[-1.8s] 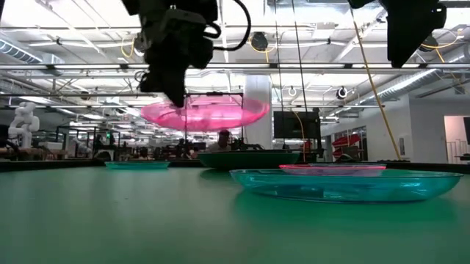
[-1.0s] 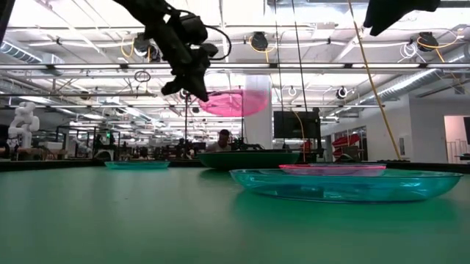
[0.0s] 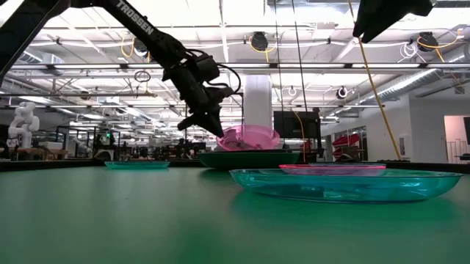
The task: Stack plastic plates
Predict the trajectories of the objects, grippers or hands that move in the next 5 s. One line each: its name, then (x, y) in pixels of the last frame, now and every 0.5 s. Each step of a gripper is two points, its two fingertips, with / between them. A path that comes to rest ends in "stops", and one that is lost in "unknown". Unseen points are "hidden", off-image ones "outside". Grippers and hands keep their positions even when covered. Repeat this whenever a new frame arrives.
teal translucent plastic plate: (346, 186) (346, 186) (346, 186) (346, 186) (346, 186) (346, 186) (347, 187) (336, 185) (284, 100) (247, 65) (243, 78)
robot's left gripper: (222, 136)/(223, 136) (223, 137)/(224, 136) (217, 131)/(226, 127) (203, 82)/(209, 76) (180, 65)/(185, 55) (143, 62)/(147, 50) (158, 42)/(163, 25) (159, 44)/(164, 27) (161, 45)/(165, 29) (161, 45)/(166, 29) (164, 45)/(169, 30)
robot's right gripper: (354, 40)/(362, 45) (351, 38)/(359, 43) (358, 34)/(365, 42) (345, 23)/(353, 36) (367, 74)/(378, 90) (369, 128)/(391, 151) (376, 165)/(395, 184) (374, 182)/(377, 186) (344, 131)/(344, 132) (288, 84)/(288, 84) (279, 89)/(279, 89)

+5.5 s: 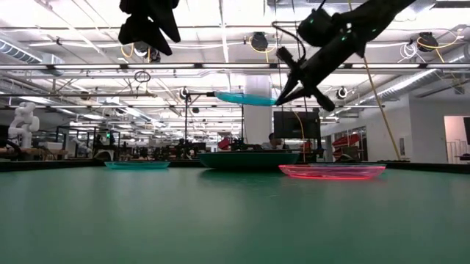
teal translucent plastic plate: (246, 99) (246, 120) (245, 140) hidden hidden hidden hidden hidden hidden hidden hidden
robot's left gripper: (170, 54)/(177, 42) (173, 60)/(180, 49) (173, 60)/(180, 49) (173, 60)/(180, 49) (173, 60)/(180, 49) (173, 60)/(179, 48) (172, 59)/(178, 47) (167, 59)/(172, 46) (166, 60)/(171, 48) (165, 72)/(170, 63) (160, 91)/(168, 84)
robot's right gripper: (276, 102)/(276, 102) (270, 128)/(270, 128) (274, 143)/(274, 143) (274, 142)/(277, 144) (276, 124)/(282, 129) (306, 95)/(313, 100) (343, 100)/(352, 105) (356, 134)/(368, 140) (364, 148)/(384, 156) (367, 167)/(386, 175) (367, 168)/(368, 168)

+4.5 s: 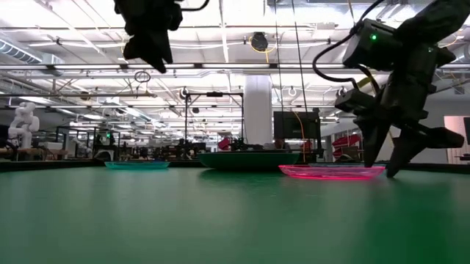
pink translucent plastic plate: (333, 172) (327, 169) (285, 132) (259, 94) (253, 81) (256, 94) (248, 117) (250, 125) (251, 132) (255, 143) (256, 150)
robot's left gripper: (165, 72)/(170, 63) (160, 91)/(168, 84) (161, 111)/(170, 104) (162, 112)/(171, 106) (159, 112)/(168, 105) (160, 111)/(169, 104) (161, 111)/(170, 103) (164, 110)/(173, 103) stops
robot's right gripper: (367, 167)/(386, 175) (367, 168)/(368, 168) (328, 141)/(328, 141) (285, 101)/(285, 101) (279, 86)/(279, 86) (282, 101)/(282, 101) (276, 126)/(276, 126) (280, 132)/(280, 132) (279, 134)/(279, 134) (280, 134)/(283, 137) (276, 132)/(281, 137)

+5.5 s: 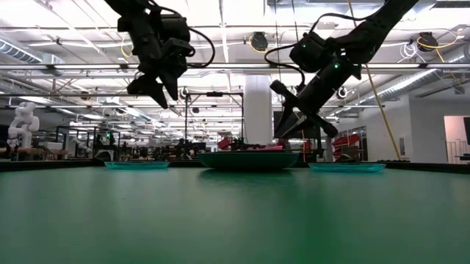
teal translucent plastic plate: (347, 168) (347, 168) (347, 168) (347, 168) (347, 168) (347, 168) (347, 168) (344, 167) (332, 164) (321, 145) (297, 95)
robot's left gripper: (166, 108)/(175, 100) (166, 107)/(175, 98) (166, 108)/(175, 100) (159, 110)/(168, 103) (145, 116)/(155, 110) (144, 121)/(154, 116) (141, 123)/(151, 120) (143, 124)/(153, 121) (142, 124)/(153, 120) (137, 125)/(148, 121) (135, 140)/(146, 137)
robot's right gripper: (276, 131)/(281, 136) (280, 135)/(286, 139) (275, 137)/(281, 142) (284, 116)/(289, 121) (340, 113)/(347, 117) (364, 133)/(378, 137) (368, 151)/(393, 157) (371, 162)/(388, 167) (367, 161)/(368, 161) (352, 133)/(352, 133) (333, 101)/(333, 101)

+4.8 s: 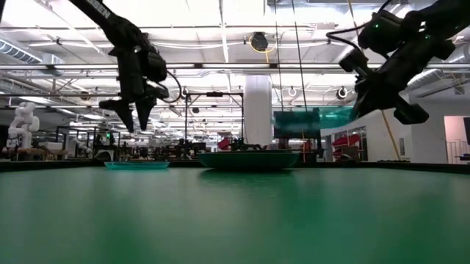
teal translucent plastic plate: (314, 119) (277, 88) (253, 110) (244, 137) hidden hidden hidden hidden hidden hidden hidden
teal translucent plastic plate: (137, 165) (137, 165) (137, 165) (137, 165) (137, 165) (137, 165) (137, 165) (137, 165) (137, 165) (148, 164) (160, 148)
robot's left gripper: (133, 132)/(144, 130) (140, 141)/(151, 137) (140, 140)/(151, 136) (140, 140)/(151, 136) (132, 141)/(143, 138) (128, 141)/(139, 139) (118, 155)/(133, 152) (118, 158)/(133, 155) (123, 163)/(132, 161) (128, 167)/(130, 167) (142, 153)/(142, 152)
robot's right gripper: (349, 117)/(349, 117) (312, 79)/(312, 79) (278, 100)/(278, 100) (272, 134)/(272, 134) (274, 139)/(277, 142) (270, 110)/(278, 117) (266, 78)/(273, 87) (259, 67)/(266, 77) stops

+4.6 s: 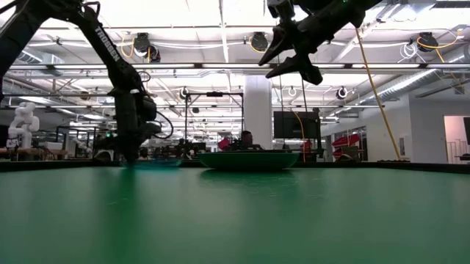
teal translucent plastic plate: (151, 164) (162, 144) (178, 122) (207, 95) (230, 88) (235, 114) (241, 141) hidden hidden hidden hidden
robot's left gripper: (132, 166)/(133, 166) (144, 148)/(144, 148) (149, 120)/(149, 120) (183, 99)/(183, 99) (203, 89)/(203, 89) (212, 118)/(212, 118) (217, 138)/(218, 137) (214, 140)/(224, 132) (235, 65)/(240, 55) outside outside
robot's right gripper: (260, 65)/(266, 75) (260, 66)/(266, 77) (267, 51)/(271, 61) (280, 44)/(281, 45) (301, 35)/(301, 35) (315, 37)/(315, 37) (315, 37)/(315, 37) (316, 38)/(316, 38) (307, 34)/(307, 34) (295, 8)/(295, 8) outside

